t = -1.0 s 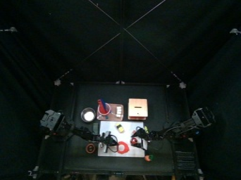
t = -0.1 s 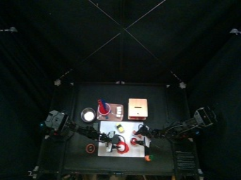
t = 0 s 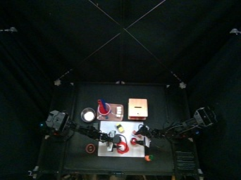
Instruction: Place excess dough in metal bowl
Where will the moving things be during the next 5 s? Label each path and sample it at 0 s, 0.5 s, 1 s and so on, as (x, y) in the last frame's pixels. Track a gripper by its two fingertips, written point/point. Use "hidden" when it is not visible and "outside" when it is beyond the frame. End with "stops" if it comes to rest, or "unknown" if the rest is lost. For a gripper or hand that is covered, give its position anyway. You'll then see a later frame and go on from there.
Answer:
red dough ring: (122, 148) (122, 148) (122, 148) (122, 147) (117, 142) (108, 132) (99, 123) (92, 117) (89, 113) (89, 115) (89, 115)
robot's left gripper: (122, 140)/(121, 148) (124, 140)/(122, 148) (124, 140)/(122, 148) (124, 141)/(122, 147) (120, 139)/(118, 144) (109, 128)/(109, 134) (97, 116)/(97, 122) (91, 111)/(92, 116) (88, 107)/(91, 111) stops

